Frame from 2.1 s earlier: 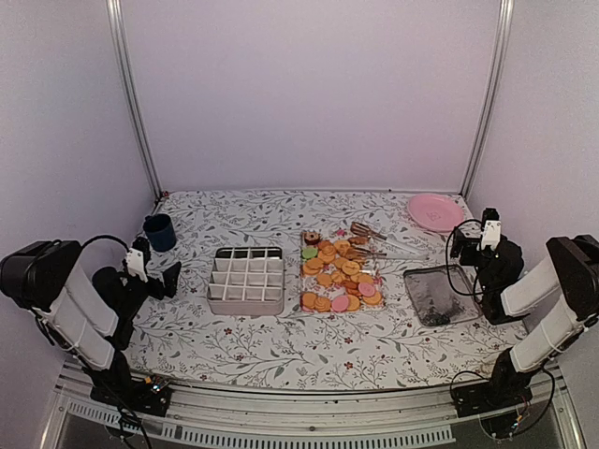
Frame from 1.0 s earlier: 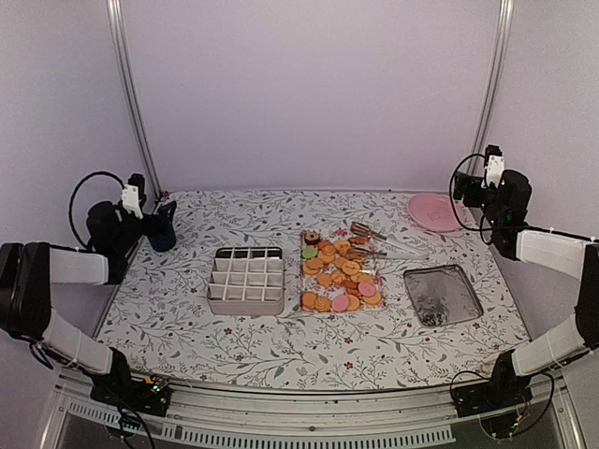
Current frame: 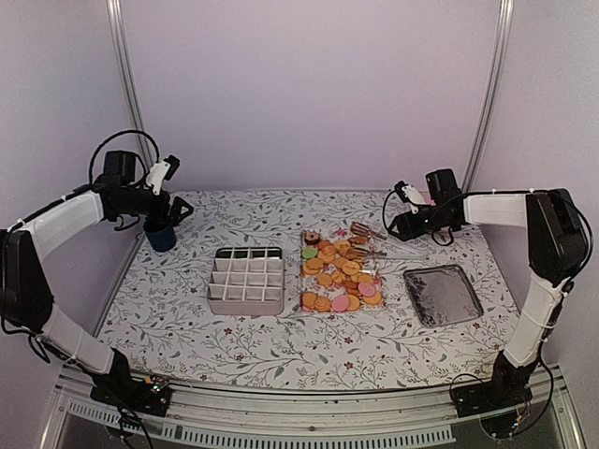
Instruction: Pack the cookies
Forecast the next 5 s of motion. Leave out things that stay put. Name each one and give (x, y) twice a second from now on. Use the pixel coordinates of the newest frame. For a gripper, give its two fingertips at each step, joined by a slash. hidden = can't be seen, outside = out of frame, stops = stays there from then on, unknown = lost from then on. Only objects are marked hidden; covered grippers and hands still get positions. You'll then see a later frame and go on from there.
metal tongs with white handle: (386, 246) (386, 246) (386, 246) (380, 242) (372, 243) (342, 219) (309, 240) (306, 243) (309, 236) (323, 200) (326, 176)
robot's left gripper: (169, 197)/(193, 210) (196, 211)/(215, 229) (202, 214)/(219, 232) (204, 212)/(220, 232) (211, 217)/(224, 241) (248, 198)/(253, 229) (275, 226)/(272, 246) (270, 257)/(269, 257) (271, 256)/(271, 256) (284, 212)/(284, 212) (287, 198)/(287, 198)
robot's right gripper: (389, 230)/(406, 224) (387, 233)/(399, 228) (389, 242)/(398, 238) (393, 243)/(396, 242) (389, 246)/(389, 246) (368, 218)/(369, 218) (328, 231)/(328, 230) (320, 238)/(321, 237) (310, 245)/(331, 212) (379, 169)/(402, 156) (366, 178)/(375, 165)

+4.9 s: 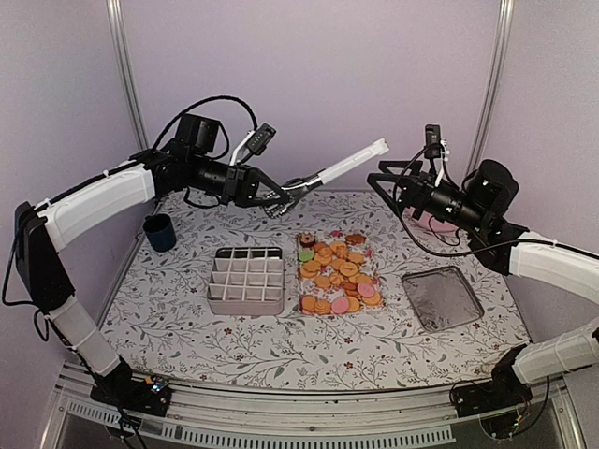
metal tongs with white handle: (326, 176) (326, 176) (324, 174) (322, 172) (321, 171) (321, 170) (320, 170) (319, 172) (326, 180) (340, 193) (341, 204)
robot's left gripper: (287, 197)/(287, 197) (288, 197)/(288, 197) (286, 196)/(286, 196) (284, 194)/(284, 194) (283, 195)/(283, 195) (282, 194)/(282, 194) (282, 193)/(282, 193) (280, 193)/(280, 193) (254, 186)/(256, 195) (194, 206)/(210, 217) (180, 254)/(197, 272)
robot's right gripper: (369, 177)/(380, 165) (354, 173)/(358, 163) (344, 164)/(345, 159) (338, 163)/(337, 161) (331, 163)/(330, 163) (330, 160)/(328, 161) (328, 156)/(325, 157) (326, 155)/(324, 155) (331, 169)/(336, 166) (338, 185)/(349, 181) (328, 207)/(341, 201)

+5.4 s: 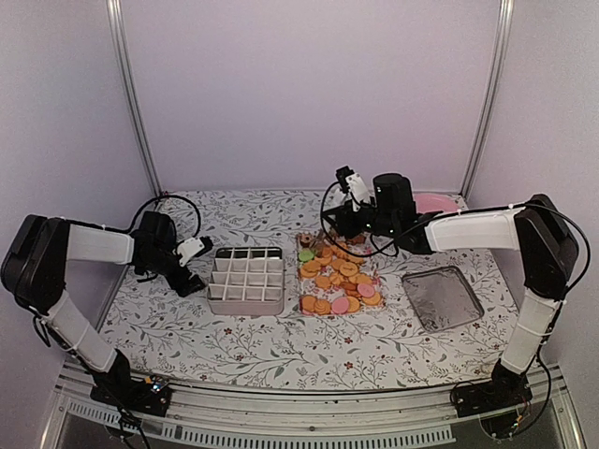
metal tongs with white handle: (341, 214) (340, 216) (340, 216) (345, 216) (337, 209) (313, 210) (298, 211) (313, 208) (328, 206) (343, 204) (358, 201)
pink tin with white dividers: (246, 281) (255, 281) (262, 281) (270, 282) (280, 281) (284, 280) (287, 279) stops
floral tray of assorted cookies: (340, 274) (340, 274) (341, 274) (347, 273) (357, 272) (361, 272) stops
orange cookie: (321, 247) (321, 247) (321, 247) (327, 247) (321, 241) (300, 241) (282, 243) (278, 245) (274, 247) (270, 249) (266, 251)
orange cookie: (356, 258) (356, 258) (356, 258) (360, 257) (370, 256) (375, 255) (377, 254) stops
robot's left gripper: (188, 263)/(203, 287) (201, 256)/(214, 284) (214, 257)/(224, 288) (228, 256)/(233, 290) (236, 249)/(241, 282) (231, 236)/(243, 260) (236, 232)/(250, 251) (200, 218)/(218, 232) (196, 228)/(213, 243) (196, 231)/(213, 245) (191, 232)/(208, 245)
robot's right gripper: (322, 215)/(335, 209) (324, 218)/(335, 212) (324, 218)/(334, 212) (331, 218)/(340, 213) (330, 207)/(340, 202) (298, 195)/(307, 190) (280, 204)/(289, 198) (265, 209)/(274, 203) (262, 210)/(270, 204) (259, 208)/(270, 201) (305, 192)/(316, 187)

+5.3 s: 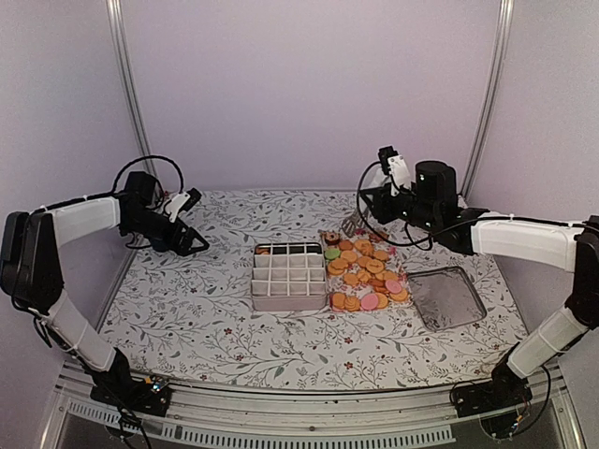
metal tongs with white handle: (366, 200) (378, 212) (384, 218) (381, 215) stops
robot's right gripper: (359, 194)/(371, 190) (373, 207)/(385, 204) (373, 212)/(383, 209) (371, 208)/(380, 205) stops

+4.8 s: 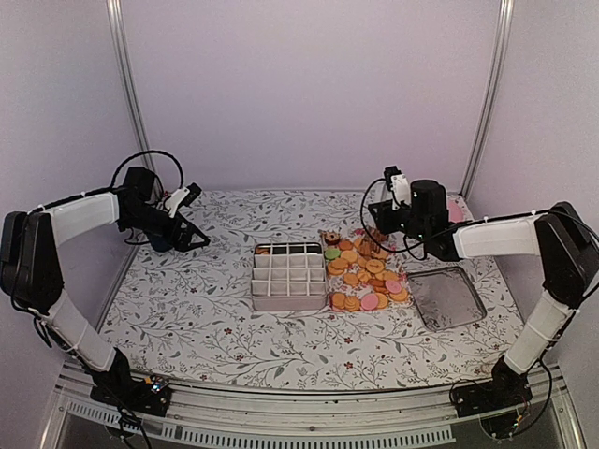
metal tongs with white handle: (378, 216) (378, 215) (377, 214) (372, 203) (370, 197) (372, 207) (375, 218) (376, 221) (374, 220) (373, 206) (384, 210)
robot's right gripper: (370, 207)/(381, 204) (370, 203)/(381, 201) (369, 203)/(380, 201) (370, 196)/(379, 194) (366, 185)/(374, 183) (369, 197)/(380, 196) (368, 206)/(382, 204) (372, 207)/(382, 206) (368, 210)/(379, 209) (362, 188)/(372, 187) (375, 199)/(384, 198)

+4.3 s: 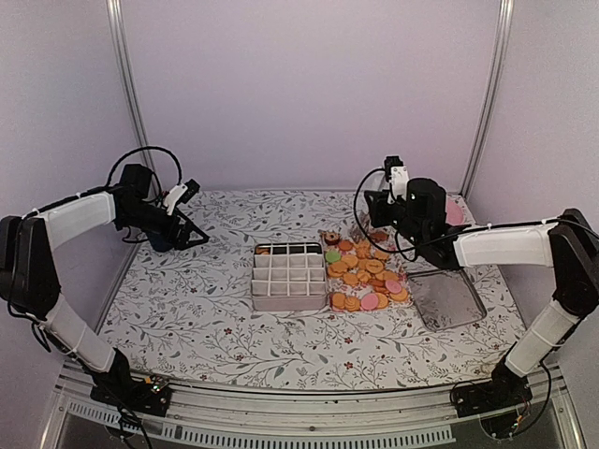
metal tongs with white handle: (370, 205) (380, 209) (389, 214) (390, 219) (390, 221) (385, 207) (332, 196) (285, 209) stops
orange cookie: (381, 254) (381, 254) (381, 254) (382, 254) (382, 254) (377, 239) (326, 228) (285, 241) (284, 242) (283, 244) (282, 247)
robot's right gripper: (365, 194)/(375, 193) (365, 194)/(374, 193) (386, 203)/(398, 202) (388, 203)/(403, 203) (387, 209)/(400, 209) (390, 201)/(401, 201) (324, 168)/(335, 166) (280, 197)/(290, 192) (278, 199)/(288, 194) stops

